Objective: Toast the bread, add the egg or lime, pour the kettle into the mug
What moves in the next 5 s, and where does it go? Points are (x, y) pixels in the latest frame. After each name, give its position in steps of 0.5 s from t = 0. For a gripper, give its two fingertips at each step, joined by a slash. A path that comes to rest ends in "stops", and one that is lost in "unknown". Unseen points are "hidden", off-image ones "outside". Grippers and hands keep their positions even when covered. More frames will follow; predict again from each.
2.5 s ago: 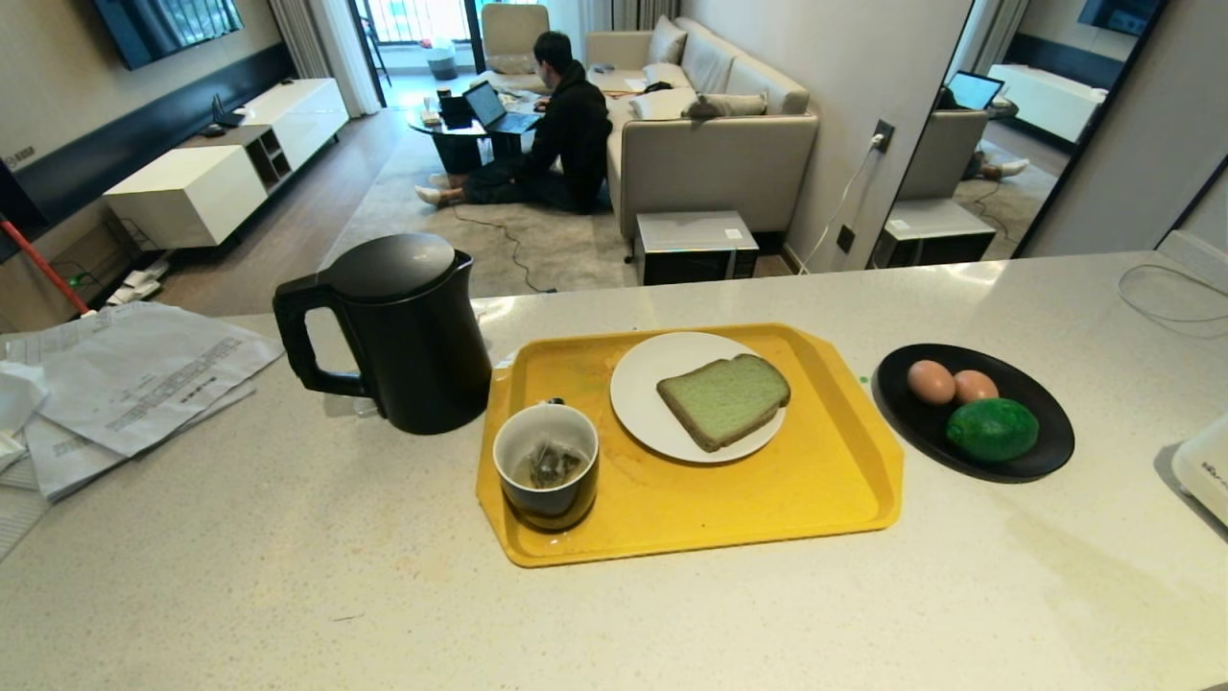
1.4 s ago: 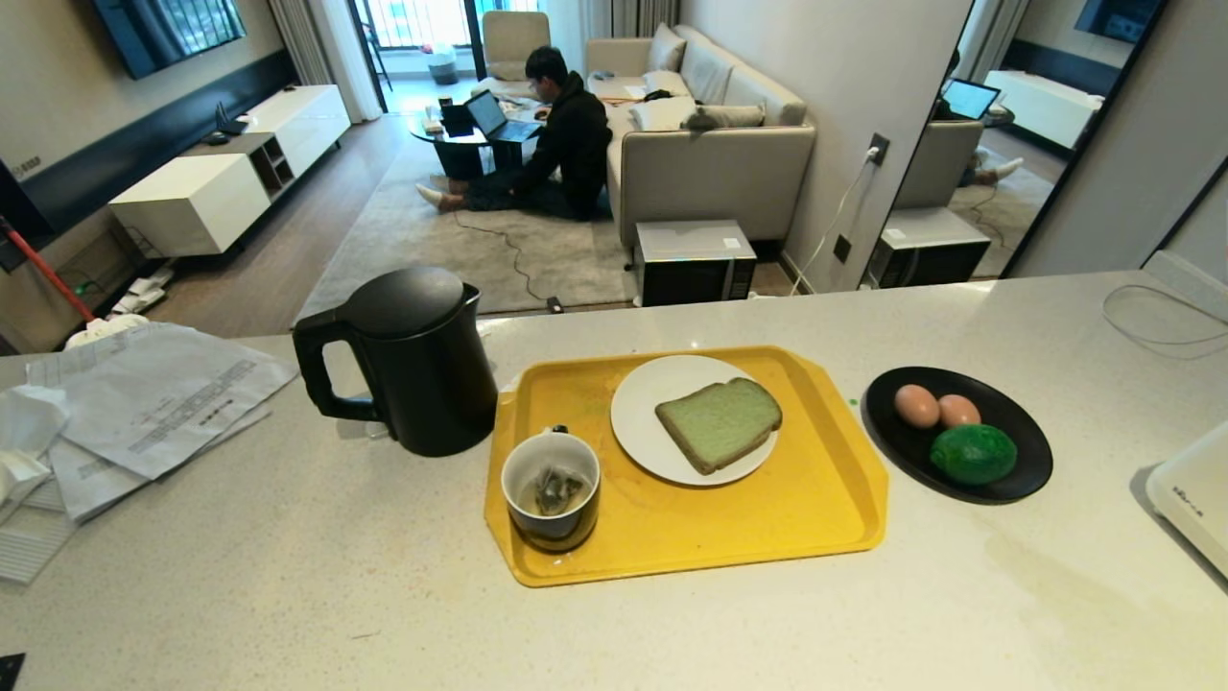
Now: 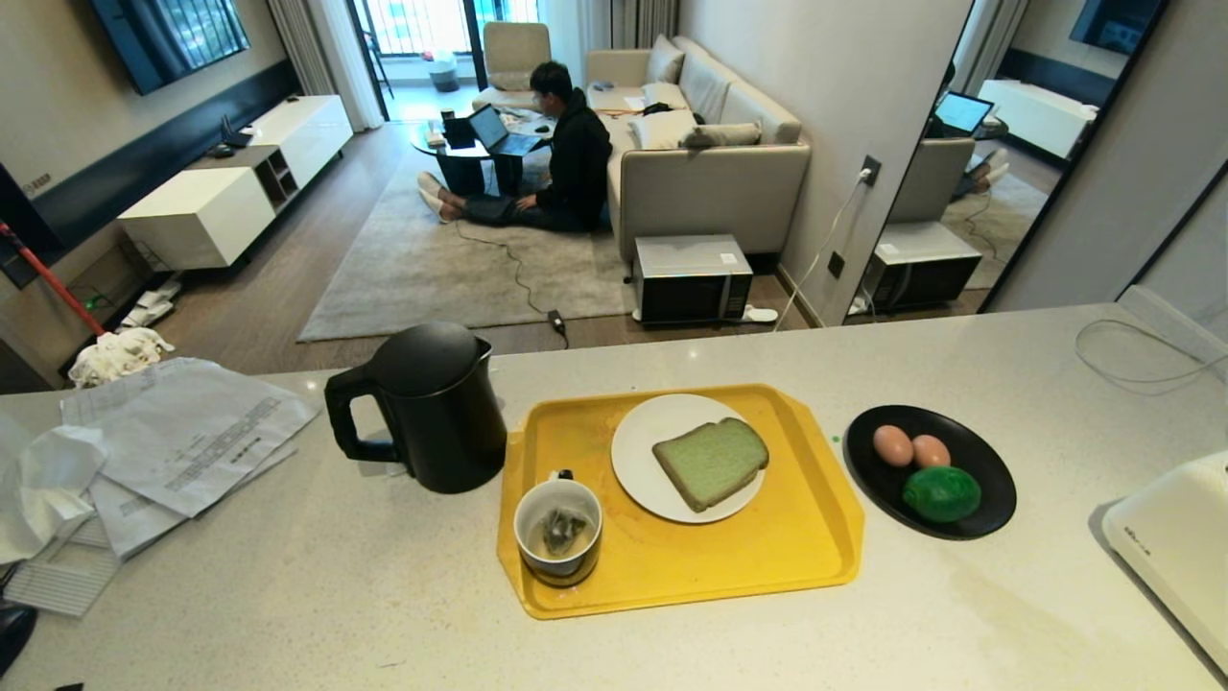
brown egg: hidden hidden hidden hidden hidden (1063, 488) (923, 427) (889, 413) stops
robot's right gripper: outside outside outside outside outside outside outside outside outside outside (1076, 438)/(1077, 437)

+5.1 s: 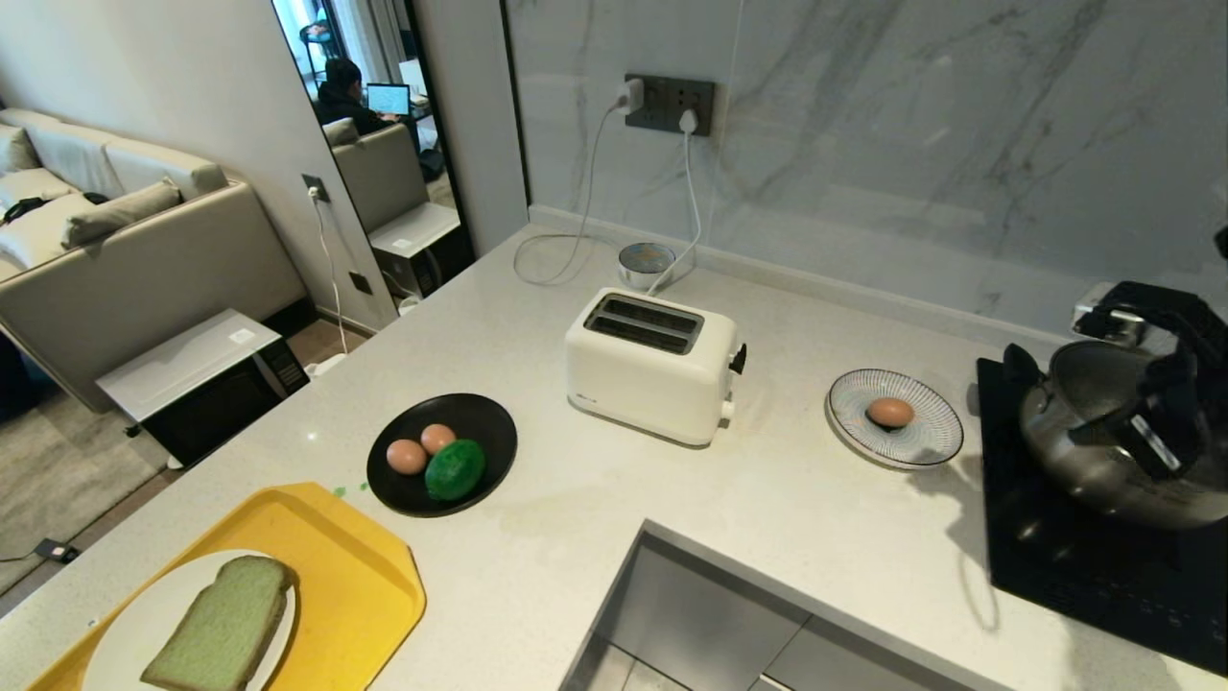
brown egg: (888, 413) (888, 413) (888, 413) (888, 413) (888, 413) (888, 413) (888, 413) (888, 413) (893, 408) (901, 399) (911, 388)
robot's right gripper: (1059, 429)/(1060, 428) (965, 390)/(974, 370) (926, 422)/(927, 373) (906, 435)/(908, 376) (892, 441)/(892, 378) (908, 423)/(909, 358) (917, 421)/(919, 354) (945, 417)/(951, 350) (966, 412)/(974, 342) stops

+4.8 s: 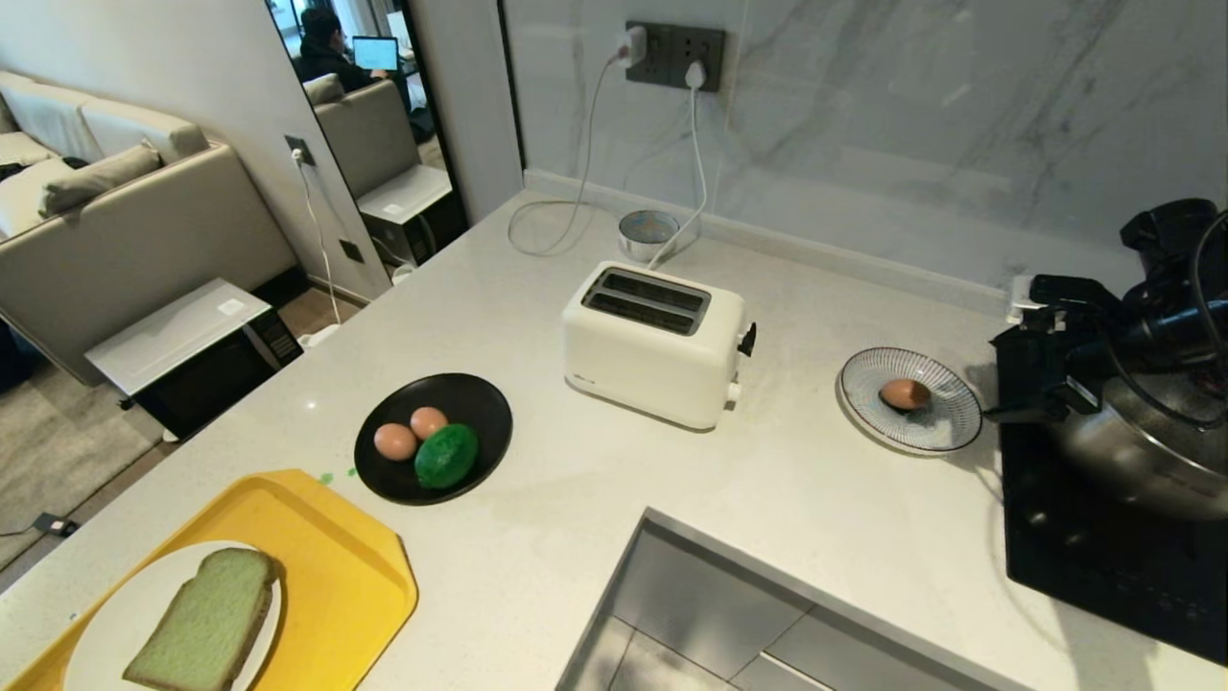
brown egg: (906, 393) (920, 380) (929, 372) (929, 372) (929, 372) (929, 372) (929, 372) (929, 369) (938, 349) (946, 329) (965, 302)
robot's right gripper: (975, 407)/(984, 337) (973, 407)/(981, 337) (964, 398)/(971, 328) (936, 404)/(940, 334) (918, 399)/(924, 331) (913, 401)/(920, 335) (910, 399)/(919, 334) (912, 384)/(916, 354) (912, 379)/(917, 353) (917, 364)/(923, 338) (939, 313)/(952, 290)

